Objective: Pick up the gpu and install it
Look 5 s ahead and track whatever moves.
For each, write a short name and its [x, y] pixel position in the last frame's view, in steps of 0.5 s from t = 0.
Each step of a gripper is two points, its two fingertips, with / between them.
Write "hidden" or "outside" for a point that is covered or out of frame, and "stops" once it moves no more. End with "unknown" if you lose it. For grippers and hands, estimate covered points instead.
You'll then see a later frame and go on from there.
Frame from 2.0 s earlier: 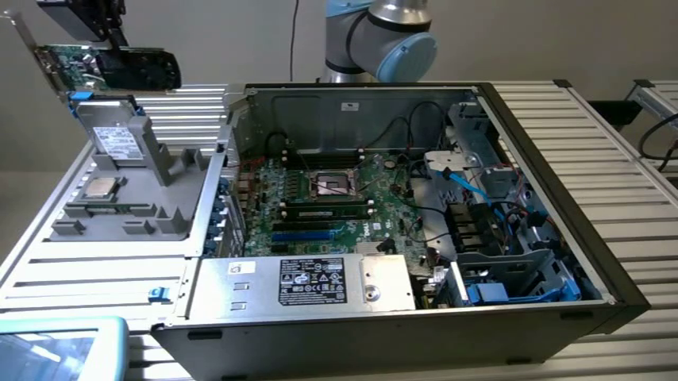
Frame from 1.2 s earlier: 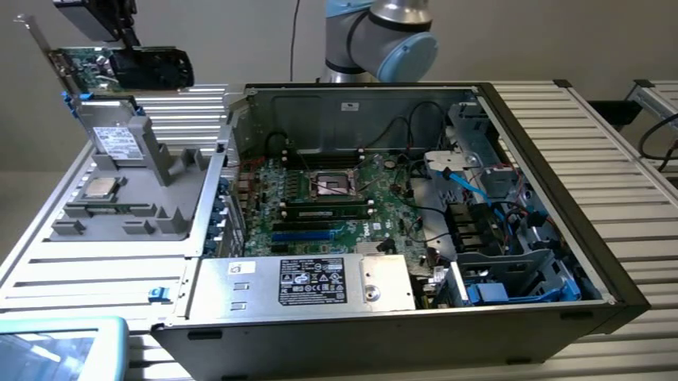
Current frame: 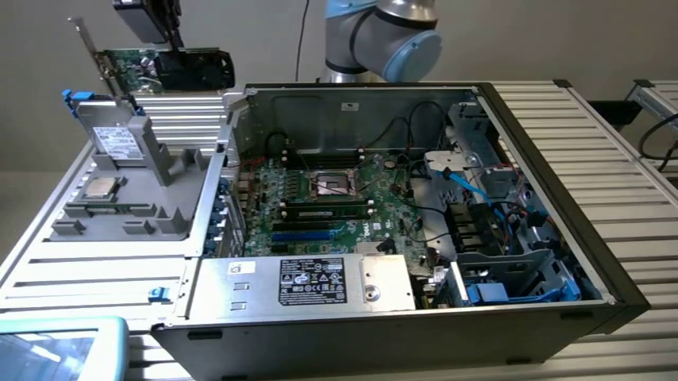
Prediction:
green and black graphics card: [165, 69] [183, 69] [201, 70] [219, 70] [238, 71] [256, 71] [271, 73] [281, 77] [292, 82] [302, 87] [304, 93]
gripper: [177, 59]/[174, 66] [195, 59]/[193, 66] [213, 60]/[211, 67] [231, 60]/[229, 67] [249, 60]/[248, 67] [267, 60]/[266, 67] [284, 61]/[284, 68] [302, 61]/[303, 68] [314, 65]/[315, 72] [316, 75]/[317, 82] [317, 81]/[317, 89]

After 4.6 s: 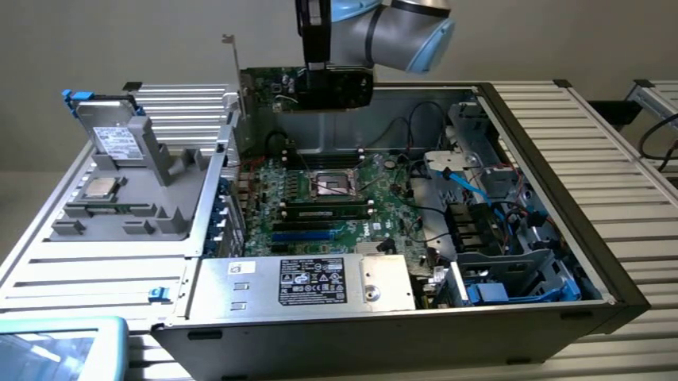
green and black graphics card: [304, 88] [304, 94] [304, 99] [304, 103] [305, 106] [305, 109] stops
gripper: [316, 76]/[317, 84] [317, 83]/[318, 90] [317, 88]/[318, 96] [318, 93]/[318, 102] [318, 99]/[318, 107] stops

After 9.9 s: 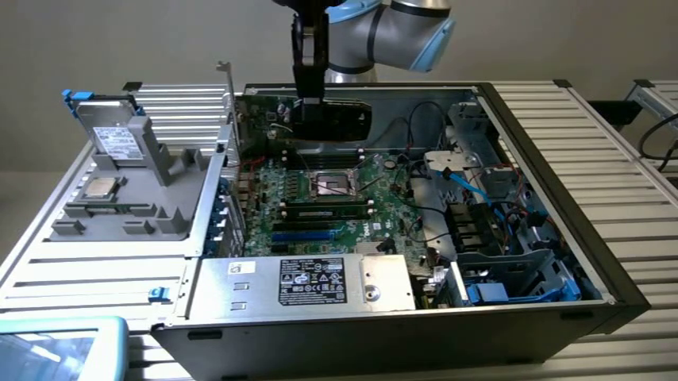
green and black graphics card: [301, 117] [301, 120] [301, 123] [301, 126] [302, 129] [302, 133] [302, 138] [302, 142] [302, 145] stops
gripper: [314, 105]/[313, 113] [314, 111]/[313, 120] [314, 114]/[314, 123] [314, 116]/[314, 125] [314, 119]/[314, 128] [314, 123]/[314, 132] [314, 128]/[314, 137] [314, 133]/[314, 142] [314, 136]/[314, 145] [314, 139]/[314, 148] [314, 142]/[314, 151]

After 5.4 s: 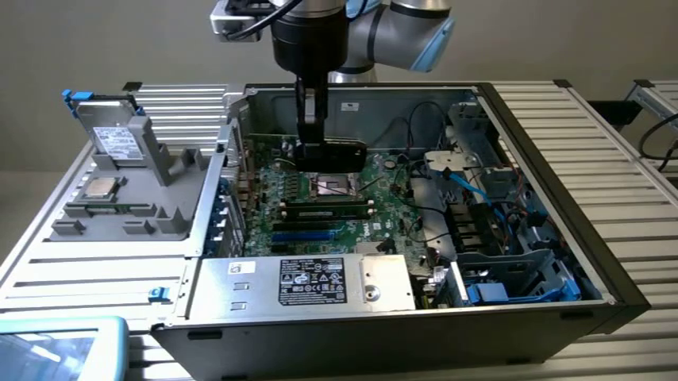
green and black graphics card: [302, 152] [302, 156] [303, 162] [303, 170] [304, 180] [304, 187] [304, 191] [304, 195] [304, 197] [304, 200] [303, 204]
gripper: [314, 144]/[314, 153] [314, 147]/[314, 156] [315, 153]/[314, 162] [315, 162]/[315, 172] [315, 171]/[315, 181] [315, 178]/[315, 188] [315, 182]/[315, 192] [315, 185]/[315, 195] [315, 188]/[315, 198] [315, 192]/[315, 202] [314, 196]/[314, 206]

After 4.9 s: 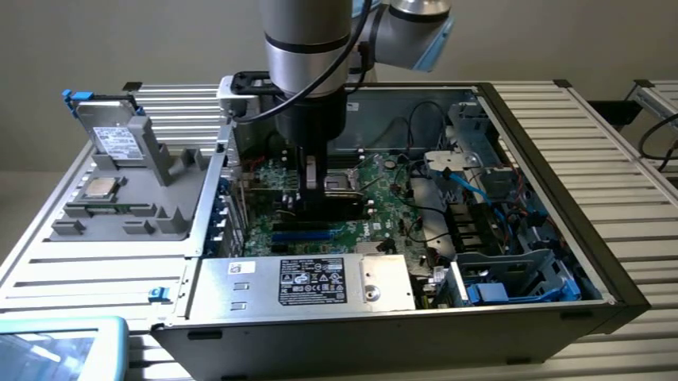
green and black graphics card: [303, 203] [301, 208] [301, 210] [300, 211] [298, 211] [297, 212] [296, 214] stops
gripper: [314, 195]/[314, 205] [314, 199]/[314, 209] [313, 202]/[314, 212] [313, 201]/[313, 211] [312, 202]/[312, 211] [311, 203]/[311, 213] [309, 206]/[309, 216] stops

